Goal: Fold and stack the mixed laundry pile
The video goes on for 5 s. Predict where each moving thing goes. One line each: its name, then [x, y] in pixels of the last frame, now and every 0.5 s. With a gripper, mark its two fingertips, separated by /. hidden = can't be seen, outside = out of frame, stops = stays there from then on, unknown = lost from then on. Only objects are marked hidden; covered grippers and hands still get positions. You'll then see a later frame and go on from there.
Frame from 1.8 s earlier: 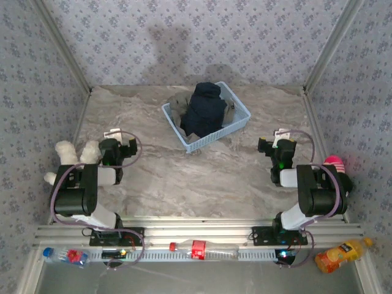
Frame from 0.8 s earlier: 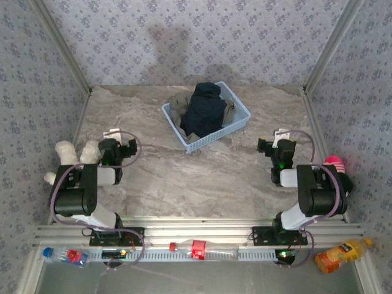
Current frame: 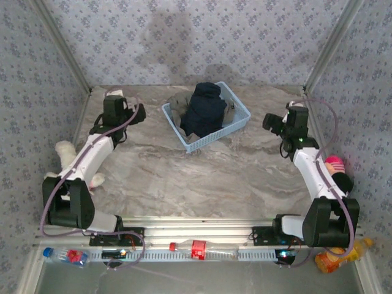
light blue laundry basket: [206, 116] [206, 116] [206, 116] [208, 116] [247, 128] [255, 130] [268, 128] [274, 124] stops
navy T-shirt: [204, 111] [204, 111] [204, 111] [207, 111] [247, 125] [256, 127] [272, 125] [278, 122] [279, 122] [230, 120] [182, 119]
grey garment: [197, 115] [197, 115] [197, 115] [200, 116] [236, 134] [242, 137] [257, 136] [265, 132] stops
robot's left gripper: [118, 114]/[139, 109] [137, 129]/[156, 122] [138, 131]/[158, 124] [140, 134]/[159, 126] [142, 135]/[161, 127] [150, 131]/[169, 122] [152, 131]/[171, 123] [157, 130]/[175, 122] [158, 131]/[176, 122] [144, 122]/[161, 110] [123, 126]/[139, 111]
robot's right gripper: [269, 118]/[288, 124] [230, 129]/[241, 136] [217, 120]/[226, 128] [232, 125]/[241, 132] [275, 124]/[284, 130] [246, 130]/[255, 134] [270, 140]/[281, 147] [276, 118]/[296, 128] [273, 116]/[275, 117] [264, 65]/[264, 66] [196, 85]/[201, 87]

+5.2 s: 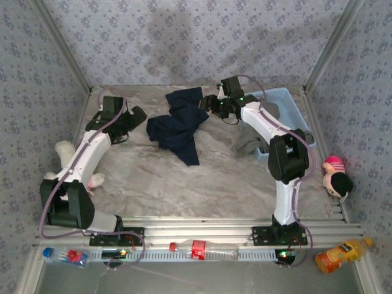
light blue laundry basket: [277, 124] [281, 122] [289, 119] [292, 118] [296, 117] stops
navy T-shirt: [180, 126] [180, 126] [180, 127] [180, 130] [180, 133] [183, 118] [200, 90] [183, 102] [180, 134] stops
grey garment: [268, 132] [273, 130] [282, 128] [287, 126] [293, 125] stops
robot's left gripper: [125, 130]/[141, 116] [153, 142]/[171, 134] [170, 136]/[176, 133] [174, 133]/[174, 133] [160, 146]/[160, 146] [150, 117]/[150, 117] [147, 69]/[147, 69] [129, 53]/[130, 53] [134, 91]/[148, 81] [142, 126]/[156, 113] [155, 159]/[168, 145]
robot's right gripper: [201, 106]/[211, 111] [223, 130]/[233, 132] [251, 127]/[264, 131] [234, 115]/[252, 120] [193, 122]/[205, 127] [210, 107]/[210, 107] [232, 59]/[232, 59] [242, 58]/[243, 58] [213, 81]/[223, 88] [232, 111]/[244, 117] [242, 138]/[246, 140]

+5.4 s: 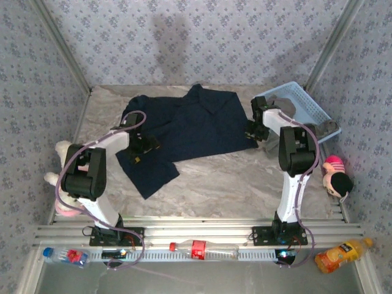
navy T-shirt: [183, 132] [181, 134] [181, 135] [183, 154] [183, 159] [183, 159] [183, 159] [184, 157] stops
robot's left gripper: [140, 159]/[156, 148] [139, 157]/[156, 147] [147, 142]/[147, 142] [143, 174]/[144, 173] [136, 145]/[144, 139] [139, 149]/[147, 144] [142, 145]/[142, 145] [137, 144]/[144, 139] [134, 147]/[145, 140] [141, 152]/[145, 149] [143, 140]/[143, 140]
robot's right gripper: [250, 137]/[255, 138] [234, 131]/[242, 132] [221, 136]/[228, 138] [228, 166]/[237, 167] [210, 129]/[222, 131] [214, 130]/[225, 132] [216, 131]/[217, 131] [227, 83]/[230, 85] [225, 99]/[233, 101] [230, 132]/[237, 134] [229, 142]/[236, 144]

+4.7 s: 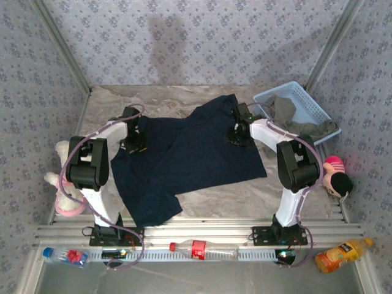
navy T-shirt: [184, 157] [183, 154] [181, 153] [181, 152] [179, 146] [178, 135] stops
robot's left gripper: [143, 149]/[144, 149] [138, 116]/[138, 116] [119, 99]/[130, 90] [139, 144]/[147, 135] [134, 132]/[143, 124] [134, 117]/[148, 106] [136, 128]/[153, 118] [134, 158]/[153, 149] [128, 189]/[146, 179] [129, 203]/[143, 195] [139, 195]/[140, 194]
robot's right gripper: [229, 141]/[236, 143] [230, 143]/[237, 145] [230, 144]/[237, 146] [230, 135]/[237, 136] [231, 131]/[238, 133] [229, 114]/[239, 117] [247, 137]/[258, 140] [249, 158]/[257, 160] [254, 159]/[254, 159] [249, 158]/[249, 158] [248, 159]/[248, 159]

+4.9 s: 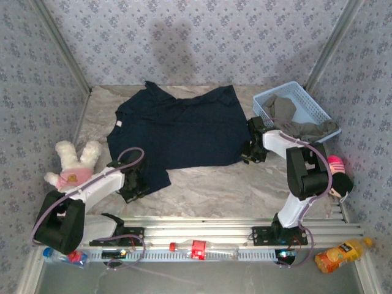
navy T-shirt: [178, 135] [179, 132] [180, 124] [180, 121] [181, 122] [182, 125] [184, 132] [187, 139] stops
robot's left gripper: [139, 196]/[140, 196] [135, 167]/[135, 167] [134, 120]/[134, 120] [128, 105]/[143, 99] [142, 135]/[146, 132] [134, 146]/[138, 143] [134, 176]/[140, 172] [138, 164]/[148, 157] [150, 154]/[157, 149] [155, 148]/[155, 148] [157, 109]/[171, 102]
robot's right gripper: [248, 158]/[248, 158] [249, 156]/[250, 156] [246, 122]/[246, 122] [243, 111]/[251, 115] [234, 124]/[238, 125] [244, 133]/[247, 135] [250, 158]/[254, 160] [246, 148]/[254, 152] [246, 141]/[255, 145] [250, 145]/[258, 149] [250, 146]/[258, 150]

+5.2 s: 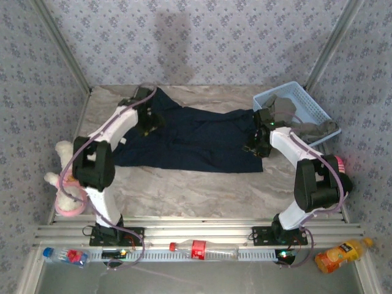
navy T-shirt: [187, 138] [187, 138] [188, 140] [188, 140] [187, 143] [186, 149] [185, 156] stops
robot's left gripper: [148, 133]/[161, 126] [129, 157]/[137, 152] [115, 169]/[123, 164] [146, 144]/[146, 144] [148, 161]/[148, 161] [133, 163]/[140, 158] [134, 114]/[144, 106] [138, 105]/[145, 98] [137, 111]/[146, 103] [143, 108]/[143, 107] [144, 108]/[144, 108]
robot's right gripper: [247, 149]/[255, 153] [247, 157]/[254, 160] [252, 159]/[259, 163] [227, 145]/[234, 147] [223, 160]/[230, 161] [217, 158]/[227, 160] [235, 127]/[245, 132] [242, 125]/[252, 130] [241, 115]/[251, 120] [241, 115]/[249, 120] [231, 120]/[237, 123]

